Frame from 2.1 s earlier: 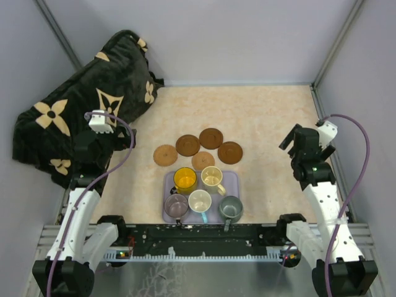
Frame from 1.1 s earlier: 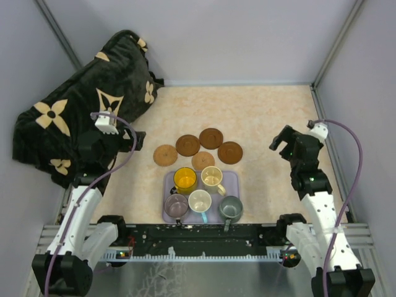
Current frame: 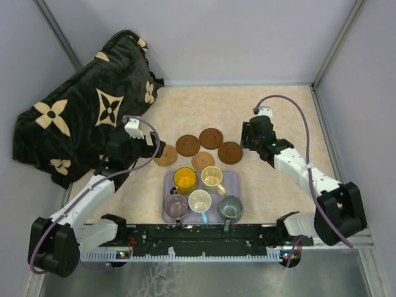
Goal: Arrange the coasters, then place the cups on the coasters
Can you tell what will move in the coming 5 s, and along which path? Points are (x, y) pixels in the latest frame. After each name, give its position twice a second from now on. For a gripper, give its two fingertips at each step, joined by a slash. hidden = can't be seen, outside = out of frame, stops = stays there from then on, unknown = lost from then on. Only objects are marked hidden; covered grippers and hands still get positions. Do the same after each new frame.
dark brown wooden coaster: (230, 153) (230, 153) (230, 153) (233, 152) (246, 148) (256, 144) (260, 141) stops
robot's right gripper: (243, 141)/(257, 141) (236, 148)/(249, 148) (232, 152)/(247, 151) (235, 151)/(246, 151) (253, 147)/(261, 148) (262, 143)/(270, 145) (266, 140)/(274, 142) (265, 136)/(275, 138) (247, 123)/(257, 123) (219, 133)/(229, 132) (212, 137)/(226, 135)

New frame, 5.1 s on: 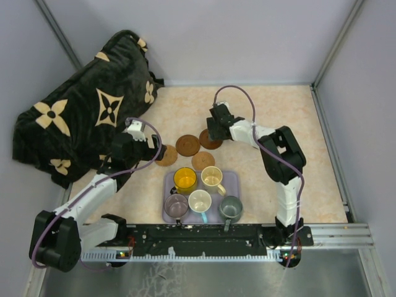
dark brown wooden coaster: (211, 139) (220, 139) (230, 139) (235, 139) (235, 139) (236, 140) hidden hidden (236, 140) stops
robot's right gripper: (213, 138)/(226, 136) (219, 139)/(225, 138) (234, 140)/(240, 140) (241, 139)/(247, 139) (240, 140)/(250, 140) (239, 137)/(249, 137) (211, 142)/(221, 139) (202, 151)/(212, 148) (198, 149)/(209, 146) (202, 163)/(213, 159) (203, 161)/(212, 158)

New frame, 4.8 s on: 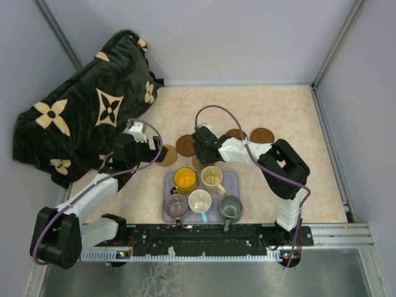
light tan woven coaster: (203, 161) (205, 153) (208, 142) (209, 139) stops
light tan woven coaster: (165, 155) (165, 155) (165, 155) (165, 155) (165, 155) (165, 155) (165, 155) (163, 154) (157, 147) (153, 141) (153, 139)
robot's left gripper: (149, 147)/(167, 149) (149, 148)/(167, 149) (150, 150)/(168, 151) (150, 151)/(168, 152) (149, 151)/(167, 152) (146, 155)/(164, 155) (143, 155)/(163, 155) (143, 154)/(162, 154) (134, 146)/(154, 147) (132, 140)/(152, 140) (133, 139)/(152, 140)
robot's right gripper: (202, 163)/(212, 160) (204, 153)/(213, 151) (207, 141)/(217, 139) (209, 139)/(219, 137) (209, 139)/(218, 137) (204, 132)/(213, 130) (201, 129)/(212, 126) (206, 123)/(217, 121) (208, 126)/(219, 124) (211, 129)/(222, 127) (211, 128)/(222, 126)

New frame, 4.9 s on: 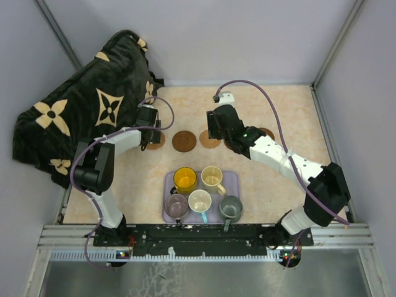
robot's left gripper: (133, 139)/(152, 140) (129, 132)/(149, 132) (141, 129)/(162, 131) (164, 135)/(183, 141) (178, 136)/(196, 144) (182, 138)/(199, 146) (183, 141)/(200, 148) (182, 143)/(199, 150) (179, 141)/(197, 147) (179, 139)/(196, 145) (179, 138)/(196, 143)
robot's right gripper: (211, 128)/(222, 126) (211, 132)/(222, 130) (215, 136)/(226, 134) (225, 134)/(237, 134) (228, 134)/(240, 134) stops

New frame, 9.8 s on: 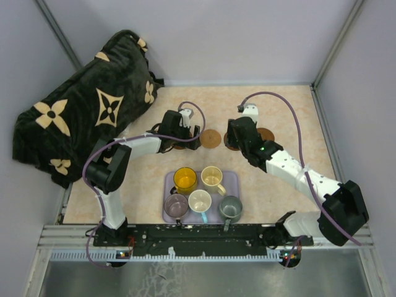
robot's left gripper: (185, 140)/(201, 145) (186, 140)/(202, 145) (183, 137)/(200, 142) (172, 115)/(191, 120) (134, 115)/(154, 114) (123, 119)/(144, 118) (116, 131)/(138, 128) (112, 140)/(134, 135) (112, 148)/(134, 143) (114, 149)/(136, 144) (116, 150)/(137, 144)
robot's right gripper: (229, 135)/(240, 136) (229, 136)/(240, 136) (229, 135)/(240, 136) (234, 133)/(246, 134) (262, 125)/(282, 134) (264, 126)/(285, 135) (269, 126)/(291, 135) (280, 136)/(303, 147) (277, 149)/(301, 159) (277, 147)/(299, 157) (277, 146)/(299, 157)

